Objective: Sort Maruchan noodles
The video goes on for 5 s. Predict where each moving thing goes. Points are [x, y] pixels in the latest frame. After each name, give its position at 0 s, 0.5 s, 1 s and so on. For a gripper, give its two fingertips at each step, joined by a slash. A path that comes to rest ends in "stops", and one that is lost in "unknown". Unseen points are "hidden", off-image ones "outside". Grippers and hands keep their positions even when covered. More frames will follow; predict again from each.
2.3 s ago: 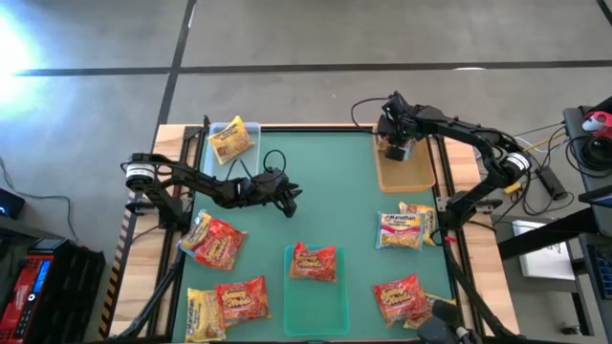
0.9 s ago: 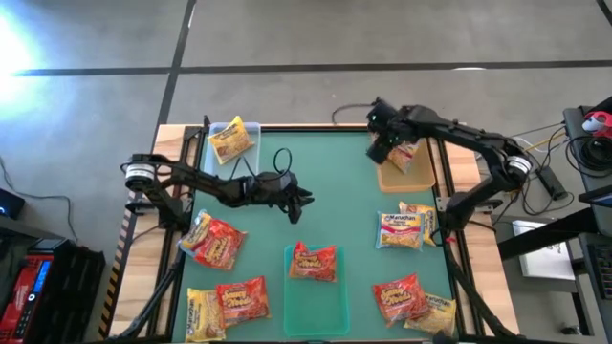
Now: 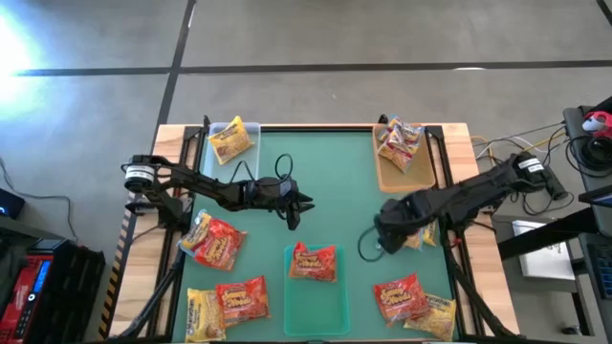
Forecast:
colorful Maruchan ramen packet with blue edges: [401, 230] [401, 230] [384, 227] [367, 222] [358, 217] [348, 212] [344, 211] [338, 205] [326, 196] [319, 189] [320, 190]
robot's right gripper: [398, 236]/[402, 232] [422, 242]/[425, 239] [385, 233]/[387, 230] [386, 243]/[388, 240] [383, 235]/[385, 232] [352, 217]/[353, 214] [362, 232]/[364, 230] [358, 223]/[360, 220] [331, 204]/[333, 202] [326, 205]/[327, 202] [333, 198]/[334, 195]

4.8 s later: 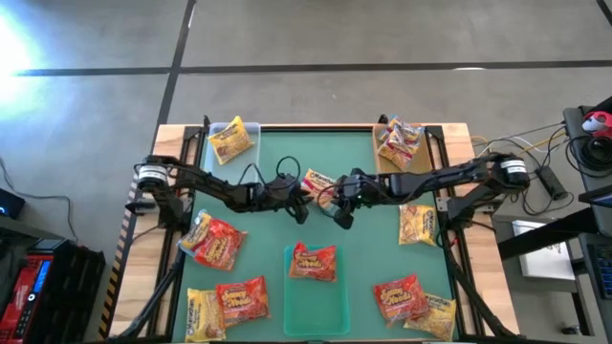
robot's right gripper: [331, 201]/[333, 198] [335, 197]/[336, 194] [335, 188]/[340, 180] [341, 179]/[348, 171] [344, 168]/[353, 161] [336, 179]/[343, 173] [337, 181]/[344, 175] [335, 177]/[342, 171] [328, 175]/[334, 170] [320, 179]/[326, 175] [319, 189]/[323, 185]

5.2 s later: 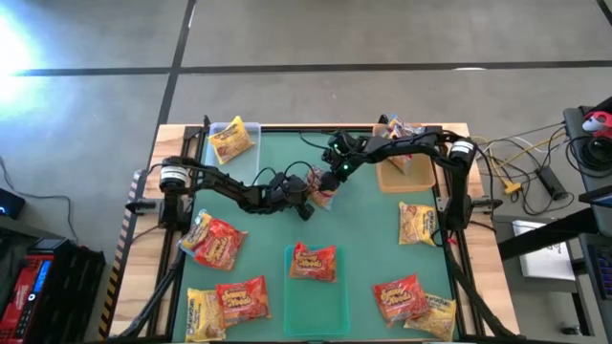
colorful Maruchan ramen packet with blue edges: [321, 187] [320, 187] [337, 181] [360, 173] [390, 164] [406, 160] [405, 158] [404, 156] [404, 154] [402, 157] [400, 160]
robot's right gripper: [319, 189]/[324, 185] [322, 190]/[324, 188] [331, 189]/[333, 186] [364, 180]/[366, 175] [396, 170]/[399, 165] [404, 165]/[407, 160] [398, 166]/[400, 161] [405, 158]/[409, 148] [399, 150]/[404, 139] [400, 150]/[405, 140] [402, 143]/[407, 133]

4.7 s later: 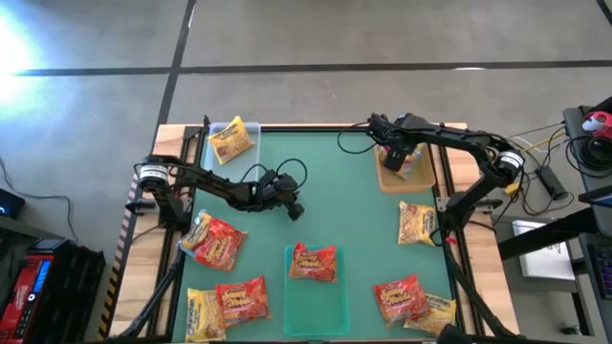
yellow Maruchan noodle packet: [417, 224] [417, 224] [417, 224] [417, 224] [417, 224] [417, 224] [417, 224] [417, 224] [416, 224] [400, 226] [377, 227]
robot's left gripper: [298, 190]/[299, 191] [298, 190]/[299, 192] [305, 189]/[307, 191] [313, 196]/[315, 198] stops
robot's right gripper: [401, 149]/[406, 138] [398, 136]/[405, 126] [356, 161]/[361, 152] [351, 204]/[353, 193] [380, 230]/[387, 220] [413, 228]/[423, 220] [419, 228]/[428, 220] [409, 232]/[419, 224] [402, 237]/[413, 231] [386, 242]/[394, 235] [367, 249]/[373, 241]

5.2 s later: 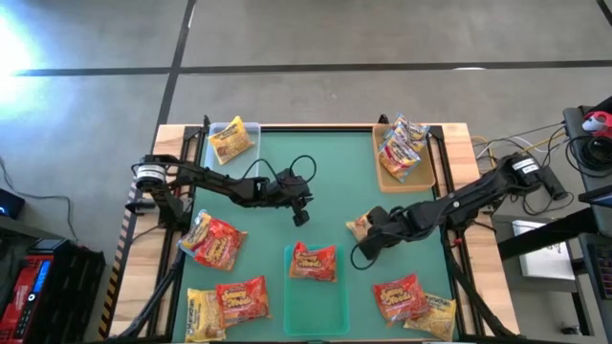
yellow Maruchan noodle packet: [368, 227] [365, 216] [361, 204] [356, 201] [350, 198] [339, 194] [328, 192] [328, 193] [329, 195] stops
robot's left gripper: [312, 196]/[313, 198] [312, 195]/[313, 198] [313, 195]/[313, 198] [313, 195]/[314, 198] [313, 195]/[314, 198] [313, 195]/[314, 198] [315, 196]/[316, 198] [316, 203]/[318, 205] [316, 219]/[317, 221] [311, 215]/[314, 219] [315, 189]/[319, 193]
robot's right gripper: [366, 244]/[374, 237] [363, 230]/[370, 221] [350, 210]/[358, 201] [373, 217]/[382, 210] [360, 216]/[368, 208] [333, 204]/[339, 195] [330, 200]/[336, 190] [339, 194]/[345, 184] [344, 186]/[348, 175] [342, 199]/[345, 188] [342, 222]/[342, 212]

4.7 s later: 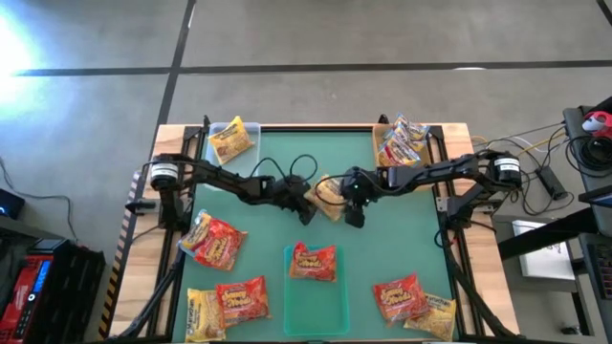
robot's left gripper: [313, 205]/[316, 209] [321, 197]/[324, 202] [326, 201]/[329, 205] [321, 190]/[324, 194] [318, 184]/[321, 188] [318, 195]/[321, 199] [319, 214]/[321, 218] [319, 187]/[321, 192] [310, 165]/[313, 169] [309, 179]/[313, 183] [312, 184]/[315, 189]
robot's right gripper: [341, 211]/[343, 200] [344, 216]/[344, 206] [345, 203]/[347, 192] [344, 220]/[345, 210] [336, 225]/[337, 214] [342, 217]/[345, 207] [351, 190]/[356, 180] [333, 200]/[338, 191] [330, 210]/[335, 201] [338, 196]/[344, 187] [341, 196]/[347, 186]

